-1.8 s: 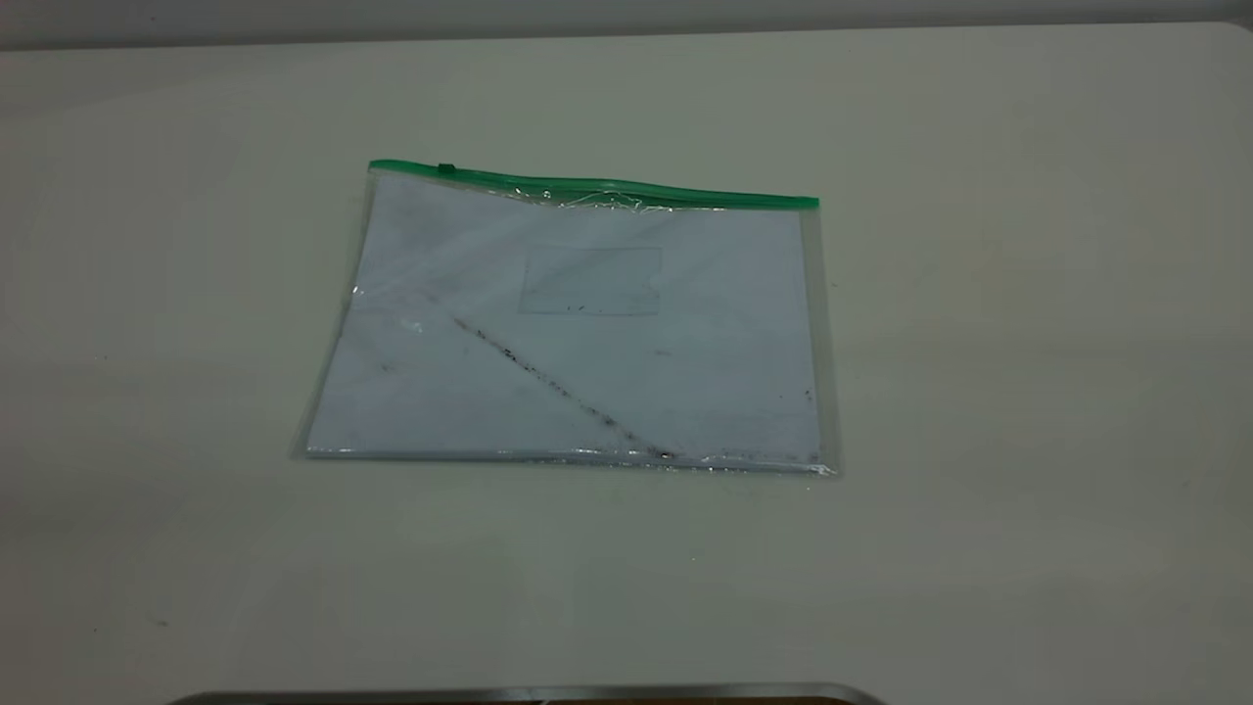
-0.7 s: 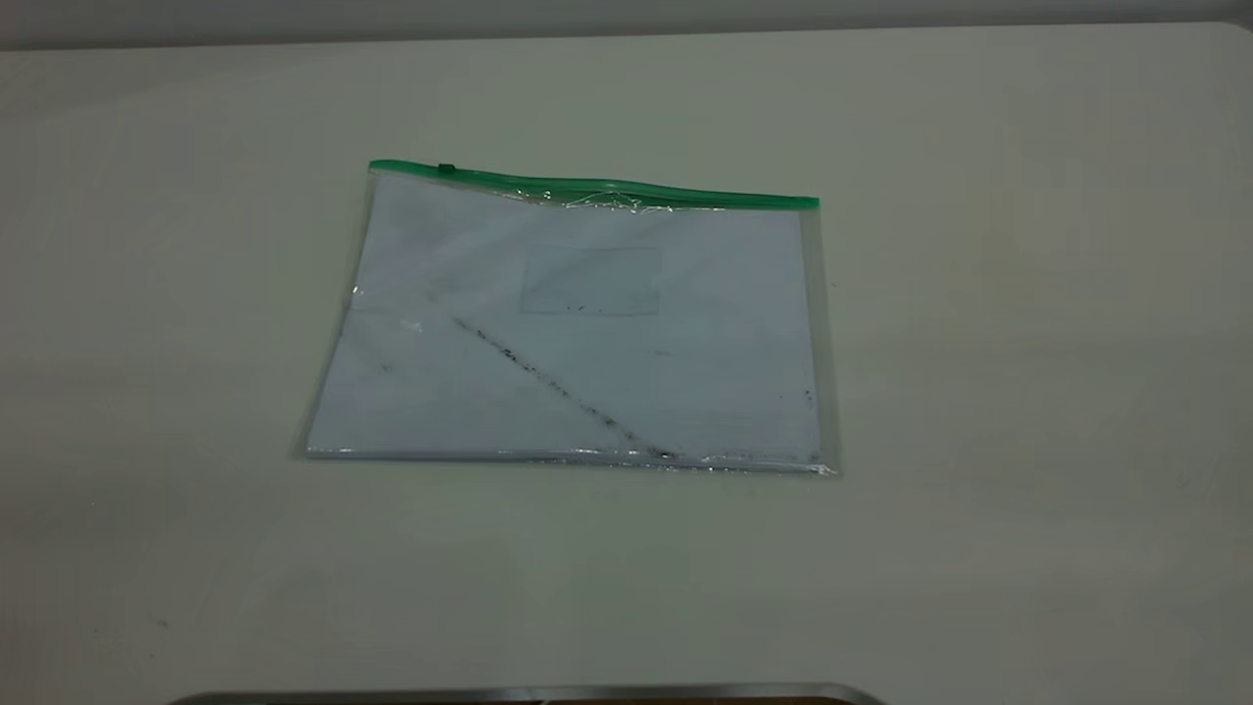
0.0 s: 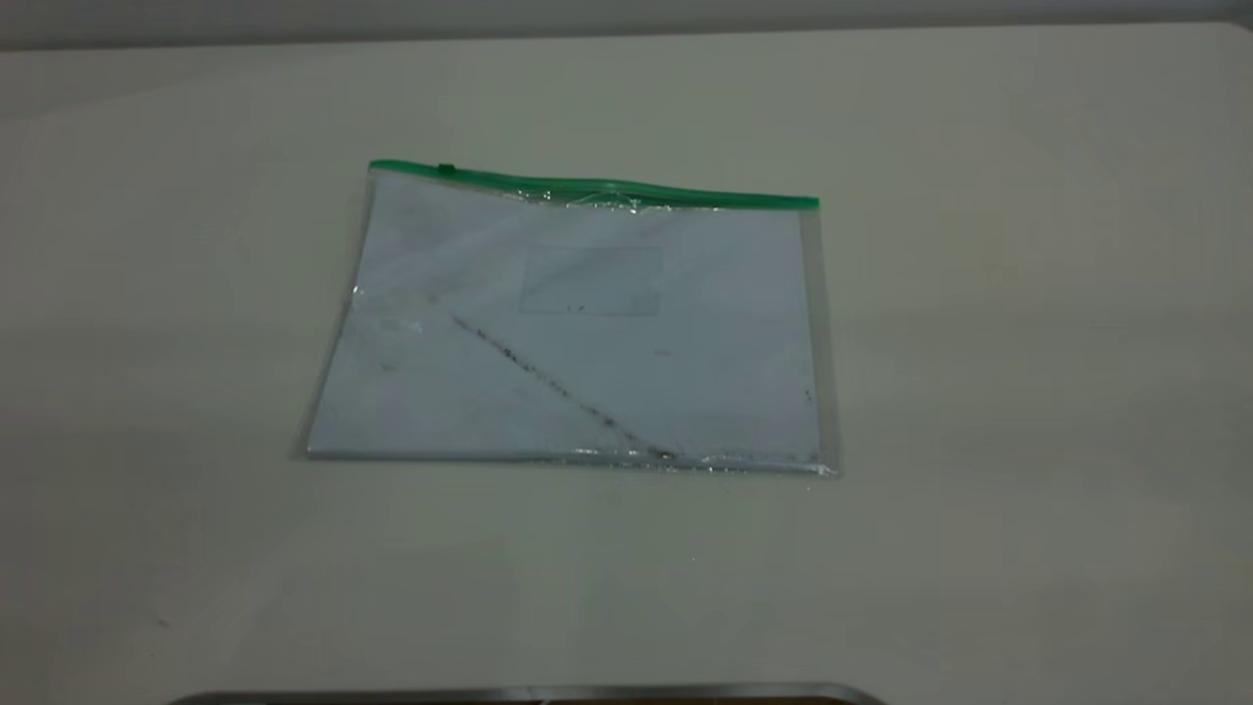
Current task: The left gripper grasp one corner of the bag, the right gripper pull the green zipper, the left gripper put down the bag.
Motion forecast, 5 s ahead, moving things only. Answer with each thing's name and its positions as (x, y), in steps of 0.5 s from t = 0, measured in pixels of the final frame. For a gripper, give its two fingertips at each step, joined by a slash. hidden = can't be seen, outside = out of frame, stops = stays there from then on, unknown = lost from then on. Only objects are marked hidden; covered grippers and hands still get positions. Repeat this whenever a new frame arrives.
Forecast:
clear plastic bag with green zipper: (578, 321) (578, 321) (578, 321) (578, 321) (579, 320) (587, 313) (595, 306) (610, 327) (618, 336) stops
green zipper slider: (446, 168) (446, 168) (446, 168) (446, 168) (454, 162) (484, 134) (515, 107) (553, 115) (568, 121) (575, 125) hidden
robot's left gripper: outside outside outside (202, 129)/(256, 103) (351, 220)/(392, 199) (412, 231)/(430, 225) (460, 154)/(461, 157) (509, 174)/(508, 179) (517, 175)/(516, 180) stops
robot's right gripper: outside outside outside outside/(922, 13) outside outside outside (600, 53)/(632, 53) (546, 76)/(579, 82) (539, 108)/(572, 114) (541, 112)/(575, 117)

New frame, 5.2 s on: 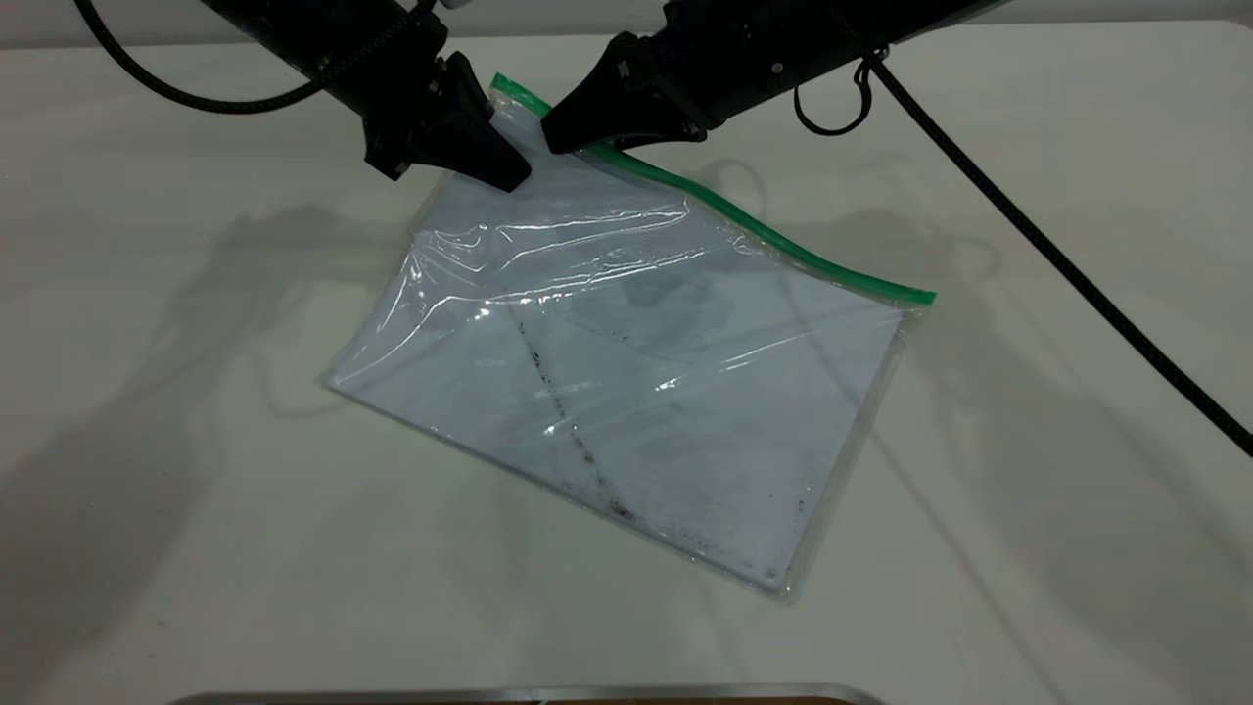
clear plastic bag with green zipper: (621, 341) (621, 341) (622, 348) (570, 308) (520, 267) (484, 231) (458, 197) (473, 209) (555, 278) (587, 308) (589, 313)
green zipper slider: hidden hidden hidden hidden hidden hidden hidden (767, 206) (839, 235) (866, 240) (865, 241)
robot's left gripper: (525, 177)/(524, 182) (525, 177)/(524, 182) (526, 180)/(526, 184) (464, 115)/(463, 118) (401, 59)/(400, 61) (377, 43)/(377, 46) outside (367, 19)/(367, 20) (504, 123)/(512, 124) outside outside
robot's right gripper: (545, 133)/(577, 137) (549, 124)/(565, 128) (559, 126)/(561, 126) (571, 107)/(573, 107) (599, 124)/(601, 124) (649, 147)/(652, 147) (745, 166)/(748, 165) (747, 146)/(758, 144) outside outside outside

